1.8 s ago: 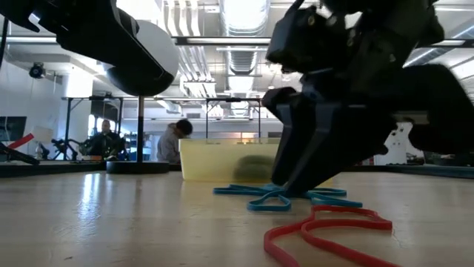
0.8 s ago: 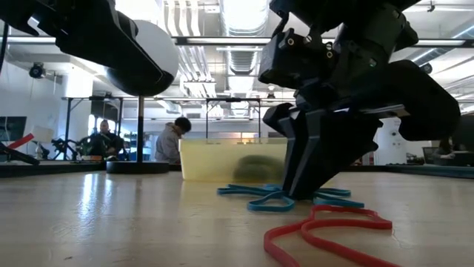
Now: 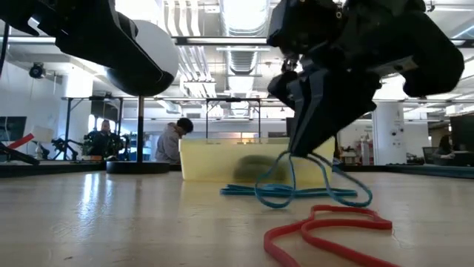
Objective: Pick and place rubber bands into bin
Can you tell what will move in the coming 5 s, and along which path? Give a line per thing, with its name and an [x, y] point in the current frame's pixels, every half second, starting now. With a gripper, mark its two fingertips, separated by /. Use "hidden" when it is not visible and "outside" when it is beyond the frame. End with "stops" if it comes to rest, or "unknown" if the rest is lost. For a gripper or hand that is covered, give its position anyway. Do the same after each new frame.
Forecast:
blue rubber band: [311, 182] [290, 102] [270, 96] [265, 115] hidden hidden hidden hidden hidden hidden hidden
robot's right gripper: [297, 156]/[297, 156] [274, 79]/[274, 79] [260, 79]/[260, 79] [266, 104]/[266, 104] [267, 111]/[267, 109] [283, 104]/[273, 107] [282, 166]/[274, 165] [281, 172]/[274, 172] [286, 178]/[279, 177] [284, 181]/[278, 180] [275, 196]/[270, 194]

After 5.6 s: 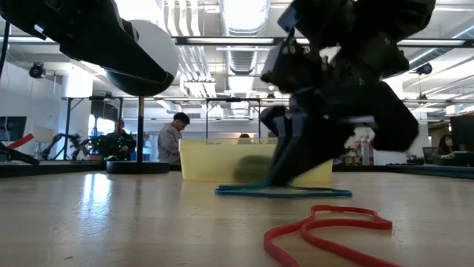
blue rubber band: [283, 192] [278, 182] [261, 157] [259, 160] [261, 171] [262, 181] [264, 192] [268, 175] [272, 157] [268, 163] [292, 197]
blue rubber band: [261, 188] [252, 170] [252, 128] [241, 133] [242, 152] [243, 171] [244, 191] [246, 156] [248, 122] [259, 147] [270, 191]
robot's left gripper: [167, 80]/[165, 78] [166, 81]/[164, 80] [167, 81]/[164, 79] [192, 108]/[190, 105] [196, 122]/[195, 120] [195, 123]/[194, 121] stops
robot's right gripper: [270, 187]/[270, 187] [263, 156]/[263, 156] [258, 106]/[258, 106] [248, 113]/[248, 113] [255, 163]/[253, 163] [254, 162]/[244, 160] [248, 195]/[241, 191] [246, 176]/[245, 176] [244, 105]/[244, 105] [258, 112]/[256, 112] [263, 130]/[253, 131]

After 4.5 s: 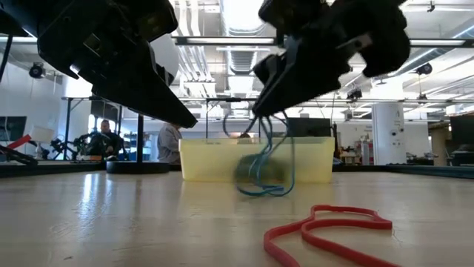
blue rubber band: [268, 163] [292, 197] [292, 197] [292, 197] [292, 197] [292, 197] [294, 197] [293, 191] [287, 160] [241, 67] [257, 88]
blue rubber band: [259, 147] [270, 191] stops
robot's right gripper: [258, 112]/[256, 112] [263, 130]/[253, 131] [286, 161]/[270, 160] [314, 175]/[296, 174] [306, 179]/[292, 176] [308, 188]/[298, 185] [305, 191]/[300, 189] [294, 183]/[294, 183] [275, 116]/[275, 116] [251, 42]/[251, 42] [251, 70]/[251, 70]

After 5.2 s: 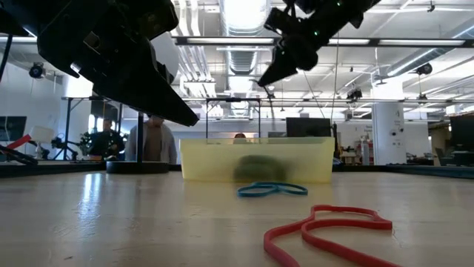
blue rubber band: [272, 189] [272, 189] [272, 189] [272, 189] [272, 189] [272, 189] [270, 188] [265, 178] [265, 129] hidden hidden
robot's left gripper: [195, 123]/[193, 121] [196, 122]/[194, 120] [227, 116]/[225, 114] [258, 152]/[256, 156] [258, 171]/[254, 175] [273, 188]/[271, 192] [268, 195]/[267, 196] [272, 167]/[272, 167] [278, 86]/[278, 86] [262, 104]/[262, 104] [252, 109]/[255, 110]
robot's right gripper: [257, 85]/[257, 85] [268, 105]/[268, 105] [281, 85]/[273, 92] [354, 85]/[336, 93] [406, 60]/[383, 68] [427, 49]/[406, 57] stops

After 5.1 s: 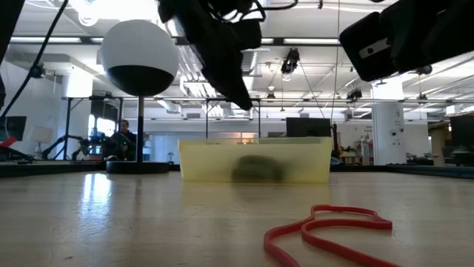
red rubber band: [328, 237] [328, 237] [328, 237] [332, 237] [335, 237] [370, 234] [306, 133] [284, 124] [266, 116] hidden hidden
robot's left gripper: [246, 110]/[247, 108] [194, 91]/[188, 88] [165, 59]/[157, 53] [157, 59]/[148, 53] [157, 63]/[148, 59] [153, 73]/[144, 70] [154, 72]/[145, 69] [154, 72]/[146, 69] [152, 78]/[142, 77] [155, 77]/[147, 75] outside
robot's right gripper: [422, 58]/[402, 65] [369, 99]/[343, 102] [355, 196]/[313, 192] [347, 225]/[315, 220] [367, 240]/[360, 238] [348, 194]/[348, 194] [291, 75]/[291, 75] [275, 60]/[275, 60] [263, 92]/[263, 92] [260, 87]/[258, 88] [280, 5]/[274, 11]

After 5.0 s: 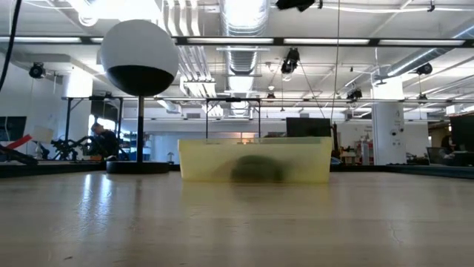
robot's left gripper: outside outside outside [148, 13]/[148, 7] [126, 21]/[124, 14] [119, 33]/[115, 27] [119, 29]/[112, 22] [124, 26]/[115, 19] [133, 41]/[126, 36] [122, 48]/[115, 43] [121, 55]/[114, 52]
robot's right gripper: [280, 5]/[274, 11] outside outside [405, 1]/[393, 9] outside/[402, 6] [409, 6]/[398, 13] [408, 9]/[397, 15] [407, 7]/[397, 13] [405, 16]/[396, 22] [410, 17]/[400, 22] [400, 29]/[391, 35]

